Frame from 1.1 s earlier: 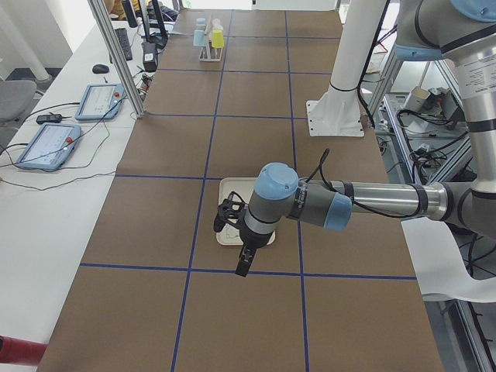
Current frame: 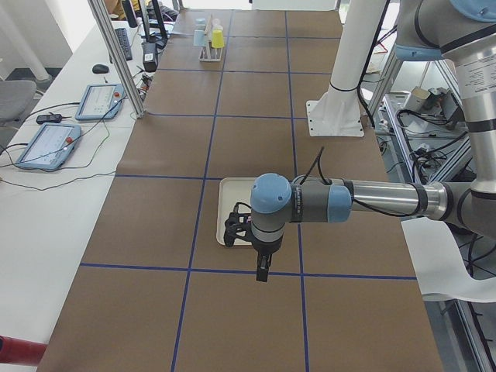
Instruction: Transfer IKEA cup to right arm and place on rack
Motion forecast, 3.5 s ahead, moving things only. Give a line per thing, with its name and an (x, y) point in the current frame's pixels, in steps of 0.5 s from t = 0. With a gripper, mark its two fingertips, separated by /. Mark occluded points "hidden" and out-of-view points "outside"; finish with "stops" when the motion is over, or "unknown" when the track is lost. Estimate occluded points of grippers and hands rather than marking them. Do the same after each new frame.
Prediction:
robot's left gripper: (262, 277)/(267, 248) (260, 274)/(266, 247) (255, 273)/(262, 246) (251, 274)/(258, 247) (252, 275)/(259, 248) (253, 277)/(260, 250) stops

